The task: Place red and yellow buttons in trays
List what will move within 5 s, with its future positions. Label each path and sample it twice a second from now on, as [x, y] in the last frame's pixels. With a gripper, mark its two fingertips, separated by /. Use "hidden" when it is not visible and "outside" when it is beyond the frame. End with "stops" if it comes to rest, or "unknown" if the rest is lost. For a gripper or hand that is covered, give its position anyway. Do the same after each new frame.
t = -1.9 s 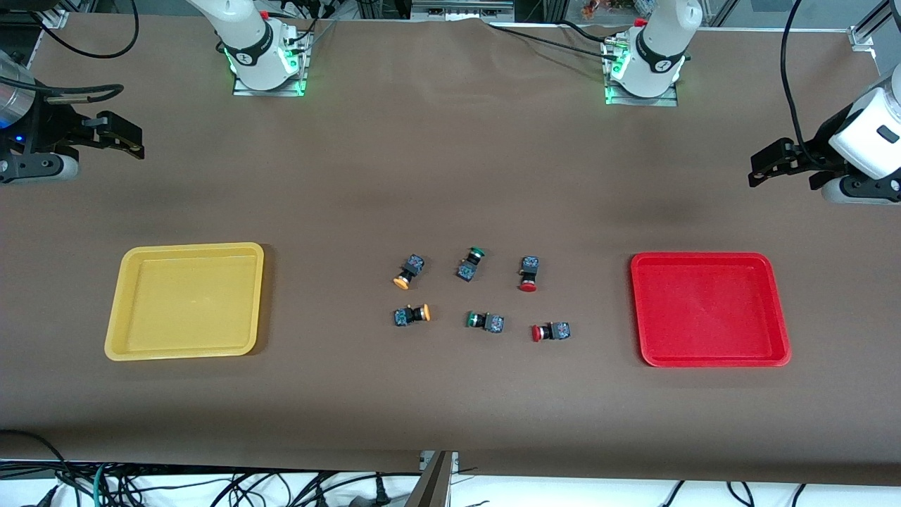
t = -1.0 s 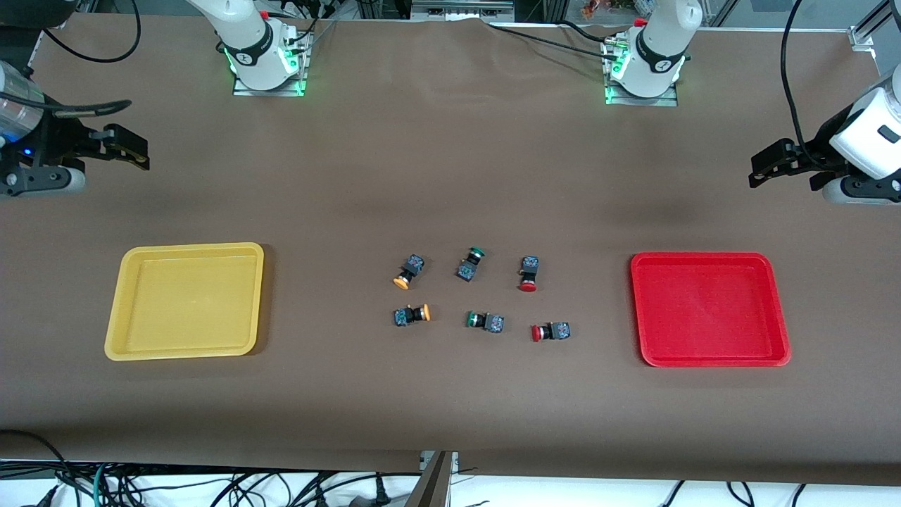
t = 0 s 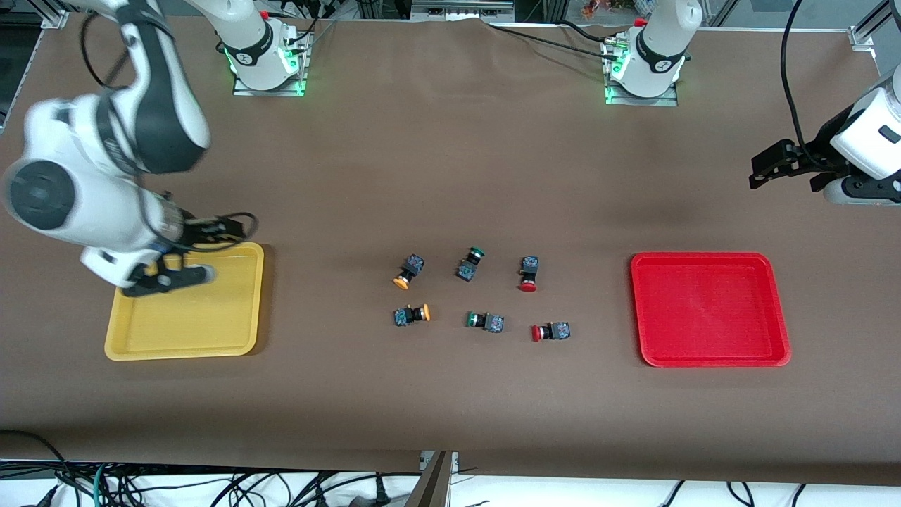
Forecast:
yellow push button: [408, 272] [408, 272] [408, 272] [408, 272] [408, 272] [411, 276] [385, 286] [298, 289] [208, 293] [189, 297] [173, 301]
robot's left gripper: [752, 183]/[808, 186] [753, 184]/[809, 186] [752, 185]/[808, 188] [737, 212]/[791, 214] [682, 233]/[733, 236] [577, 260]/[622, 259] [529, 278]/[569, 275] [519, 279]/[557, 277] [508, 269]/[544, 269] [519, 272]/[535, 271] [549, 283]/[567, 281]
robot's right gripper: [191, 250]/[238, 241] [266, 268]/[309, 263] [350, 258]/[389, 268] [393, 260]/[425, 277] [398, 265]/[423, 278] [404, 269]/[417, 276] [379, 278]/[394, 284] [286, 285]/[304, 287] [196, 293]/[214, 292] [152, 293]/[169, 290] [137, 301]/[154, 298]

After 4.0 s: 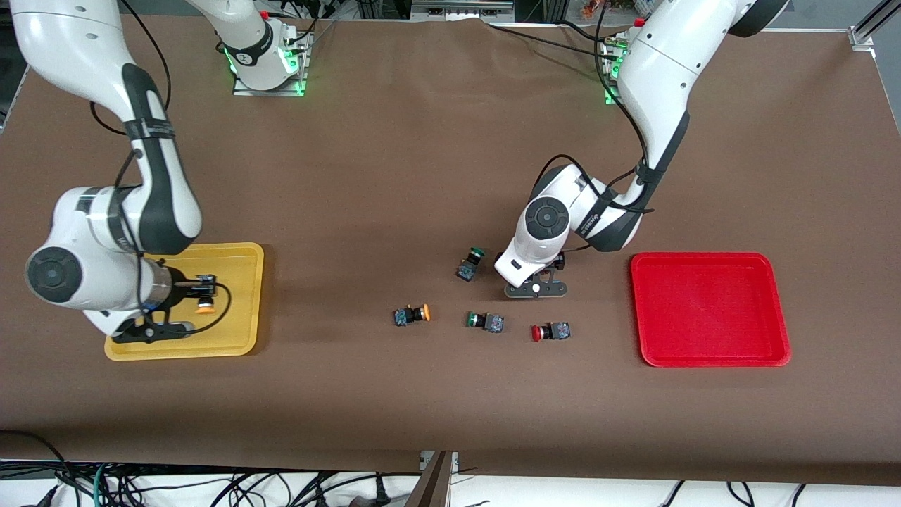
yellow push button: [206, 293] [189, 297] [172, 301] [156, 306] [152, 306] hidden [152, 306] stops
robot's left gripper: [508, 269]/[543, 269] [519, 272]/[535, 271] [552, 284]/[570, 281] [661, 297]/[679, 292] [675, 306]/[692, 303] [667, 310]/[696, 305] [690, 313]/[731, 308] [625, 312]/[667, 309] [576, 312]/[618, 314] [567, 299]/[603, 325] [568, 294]/[585, 332]
robot's right gripper: [194, 293]/[212, 292] [151, 293]/[169, 290] [137, 302]/[154, 298] [134, 307]/[156, 301] [140, 314]/[176, 304] [210, 314]/[246, 313] [293, 306]/[326, 318] [344, 302]/[374, 322] [379, 300]/[403, 326] [393, 306]/[414, 334] [400, 309]/[416, 330]

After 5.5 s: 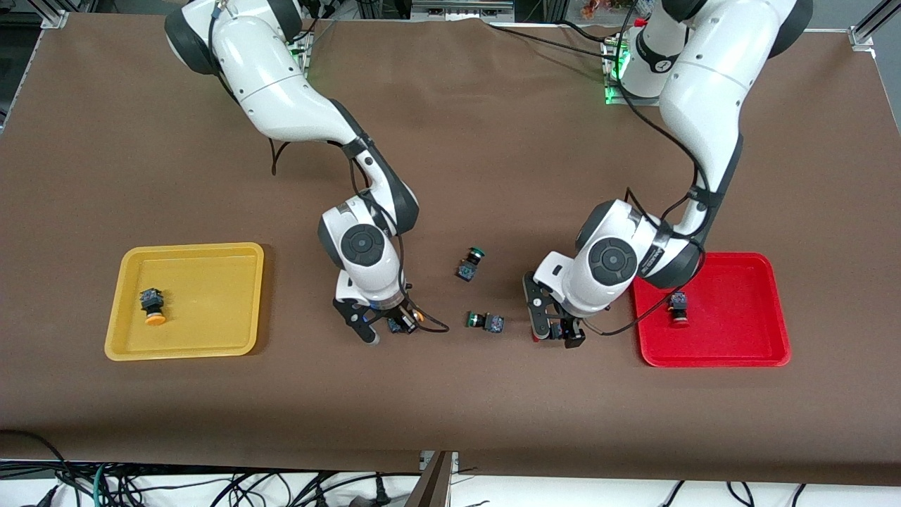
yellow push button: [404, 320] [334, 313] [258, 310] [209, 305] stops
red push button: [550, 332] [550, 332] [551, 332] [562, 335] [626, 348] [722, 342] [756, 318] [736, 309] stops
robot's left gripper: [553, 298]/[562, 336] [551, 304]/[559, 340] [550, 308]/[557, 341] [552, 321]/[556, 337] [611, 330]/[617, 347] [721, 330]/[728, 348] [754, 313]/[766, 328] [726, 303]/[742, 307] [719, 307]/[736, 306] [717, 309]/[756, 308] [754, 301]/[801, 300]
robot's right gripper: [394, 317]/[405, 329] [320, 317]/[336, 325] [244, 317]/[262, 319] [197, 312]/[215, 310] [195, 308]/[212, 306] [179, 313]/[214, 308] [136, 291]/[182, 284] [98, 251]/[149, 242] [65, 213]/[125, 202] [57, 173]/[118, 161] [71, 156]/[130, 150]

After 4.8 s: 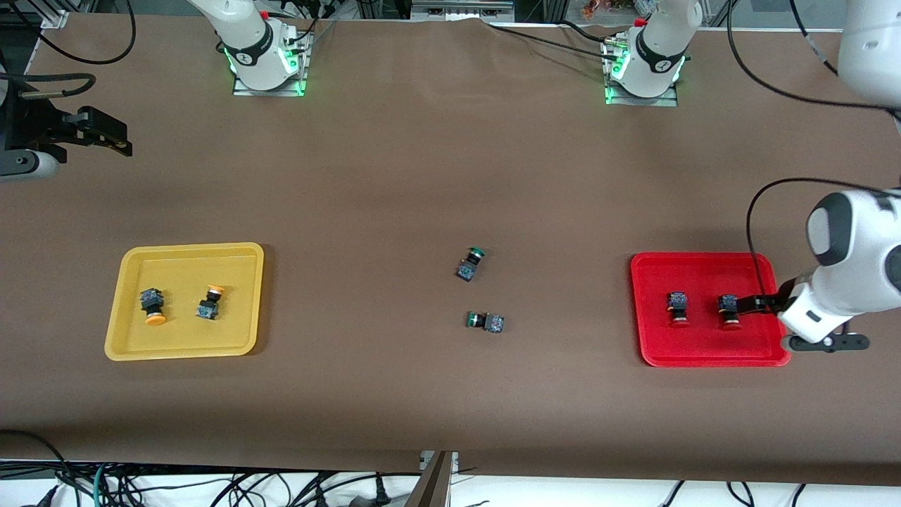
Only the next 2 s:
robot's left gripper: [740, 310]/[784, 308] [759, 263]/[811, 263] [773, 232]/[828, 234] [779, 198]/[839, 200] [775, 189]/[833, 192]

